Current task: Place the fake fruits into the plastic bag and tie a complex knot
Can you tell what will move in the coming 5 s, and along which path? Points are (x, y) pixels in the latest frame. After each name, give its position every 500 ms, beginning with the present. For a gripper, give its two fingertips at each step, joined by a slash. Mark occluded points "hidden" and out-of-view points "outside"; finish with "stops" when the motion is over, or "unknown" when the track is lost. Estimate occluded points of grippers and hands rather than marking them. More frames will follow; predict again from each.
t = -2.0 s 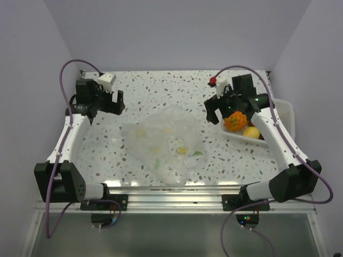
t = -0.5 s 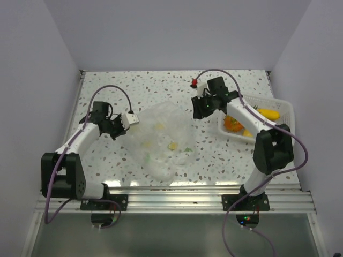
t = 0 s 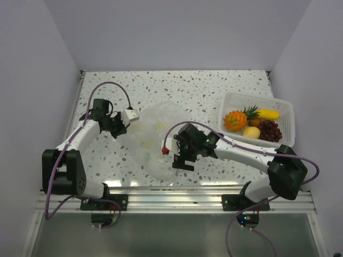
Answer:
translucent plastic bag with lemon prints: (160, 139) (160, 137) (158, 127) (157, 118) (155, 115) (153, 114) (153, 114) (156, 109) (159, 105) (159, 106) (157, 110)
robot's left gripper: (126, 132)/(126, 132) (127, 133)/(127, 133) (119, 132)/(119, 132) (118, 105)/(126, 120) (140, 102)/(151, 115) (144, 114)/(161, 121) (142, 122)/(157, 125) (146, 119)/(161, 121) (148, 117)/(148, 117) (130, 124)/(130, 124) (139, 106)/(150, 121)
robot's right gripper: (182, 167)/(182, 149) (179, 157)/(179, 157) (198, 109)/(198, 109) (189, 116)/(189, 115) (186, 115)/(186, 115) (184, 114)/(184, 114) (185, 115)/(185, 115) (185, 117)/(185, 117) (189, 118)/(189, 118) (200, 98)/(200, 98) (192, 102)/(192, 102)

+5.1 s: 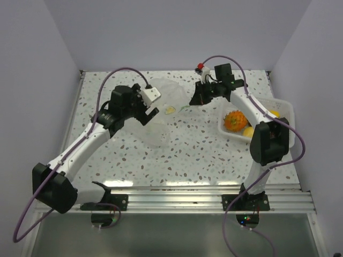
translucent plastic bag with lemon prints: (156, 111) (156, 113) (160, 113) (168, 118) (172, 122) (171, 120) (170, 118) (167, 119) stops
orange toy pineapple: (239, 119) (239, 119) (239, 119) (239, 119) (239, 119) (239, 119) (239, 119) (239, 119) (239, 119) (239, 112) (239, 93)
robot's left gripper: (141, 98)/(153, 114) (150, 94)/(161, 110) (159, 98)/(159, 98) (166, 106)/(166, 106) (170, 110)/(170, 110) (168, 102)/(168, 102) (167, 104)/(167, 104) stops
robot's right gripper: (191, 104)/(191, 104) (191, 105)/(192, 105) (193, 97)/(193, 97) (199, 84)/(212, 81) (196, 106)/(207, 107) (219, 97)/(233, 87) (233, 129)/(234, 112) (236, 129)/(233, 112) (236, 128)/(231, 112) (236, 119)/(233, 104) (234, 99)/(236, 82)

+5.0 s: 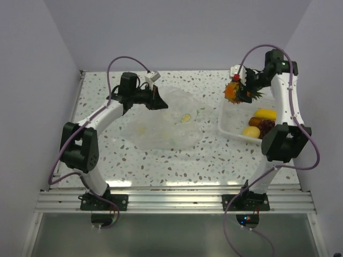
translucent plastic bag with lemon prints: (165, 120) (164, 118) (163, 117) (163, 115) (161, 116) (158, 123) (156, 132) (156, 135) (153, 134) (151, 133) (151, 131)
orange toy pineapple: (240, 93) (216, 105) (194, 118) (190, 125) (191, 122) (189, 116) (183, 120) (180, 122) (176, 123) stops
robot's left gripper: (168, 106)/(168, 106) (168, 106)/(168, 106) (169, 106)/(169, 106) (170, 102)/(170, 102) (171, 107)/(171, 107) (171, 111)/(171, 111) (172, 115)/(172, 115) (170, 121)/(170, 121) (169, 120)/(169, 120) (168, 114)/(168, 114) (166, 109)/(166, 109)
robot's right gripper: (235, 99)/(236, 82) (199, 124)/(196, 106) (187, 116)/(191, 102) (181, 129)/(186, 116) (183, 117)/(191, 108) (178, 108)/(189, 104) (176, 113)/(186, 106) (170, 113)/(180, 110) (168, 112)/(180, 114) (181, 115)/(191, 112) (186, 124)/(196, 119)

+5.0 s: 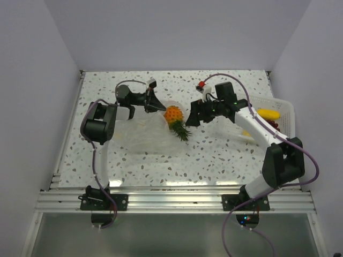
translucent plastic bag with lemon prints: (151, 131) (148, 138) (147, 134) (145, 132) (144, 135) (146, 135) (149, 133) (157, 127) stops
orange toy pineapple: (176, 120) (176, 124) (173, 119) (171, 117) (170, 117) (170, 117) (164, 118) (162, 114) (162, 111) (160, 113) (160, 114)
robot's left gripper: (166, 109)/(166, 109) (164, 118)/(164, 115) (161, 98)/(161, 98) (155, 115)/(155, 115) (159, 121)/(159, 121) (162, 118)/(162, 118) (166, 112)/(166, 112) (173, 101)/(173, 101) (172, 104)/(172, 104) (168, 103)/(168, 103) (168, 104)/(168, 104)
robot's right gripper: (186, 124)/(196, 119) (187, 122)/(197, 116) (187, 123)/(197, 117) (186, 126)/(195, 123) (173, 129)/(185, 123) (173, 128)/(176, 126) (168, 130)/(169, 128) (176, 120)/(177, 117) (170, 122)/(178, 114) (173, 119)/(184, 111) (173, 118)/(182, 108)

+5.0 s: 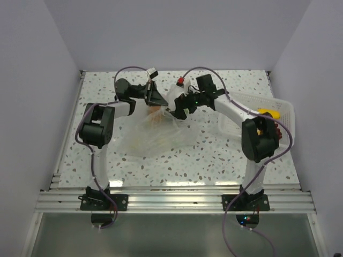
translucent plastic bag with lemon prints: (159, 126) (161, 126) (162, 127) (163, 127) (163, 127) (164, 127) (165, 128) (168, 129) (169, 129) (167, 124) (165, 122)
orange toy pineapple: (160, 114) (161, 115) (163, 115) (164, 116) (162, 118) stops
robot's left gripper: (168, 104)/(168, 104) (170, 108)/(169, 101) (162, 93)/(162, 87) (130, 90)/(145, 90) (137, 113)/(153, 114) (133, 108)/(151, 112) (153, 110)/(167, 117) (167, 113)/(179, 120) (176, 106)/(176, 106) (173, 103)/(173, 103) (168, 99)/(168, 99)
robot's right gripper: (173, 118)/(182, 108) (175, 124)/(181, 113) (177, 125)/(183, 115) (183, 127)/(189, 116) (188, 142)/(193, 131) (188, 140)/(190, 123) (194, 143)/(200, 131) (196, 141)/(196, 141) (190, 153)/(190, 153) (198, 146)/(200, 129) (241, 114)/(252, 103)

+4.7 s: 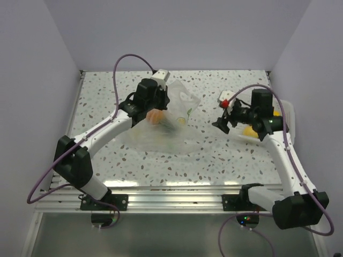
translucent plastic bag with lemon prints: (165, 122) (166, 122) (166, 122) (166, 122) (166, 122) (166, 122) (164, 122) (162, 122) (162, 121) (171, 117) (175, 117)
orange toy pineapple: (160, 119) (160, 119) (160, 119) (160, 119) (160, 119) (160, 119) (160, 118) (160, 117) (161, 117) (165, 118) (170, 118)
brown toy kiwi: hidden hidden (256, 122) (255, 121) (238, 112) (211, 110) hidden hidden (172, 104) (182, 109) (184, 111)
robot's right gripper: (213, 124)/(220, 107) (250, 114)/(261, 105) (252, 123)/(262, 116) (250, 125)/(258, 117) (248, 109)/(255, 103) (201, 117)/(205, 110) (169, 108)/(176, 102) (158, 101)/(166, 98) (158, 104)/(172, 101) (190, 116)/(201, 104) (190, 133)/(192, 120)

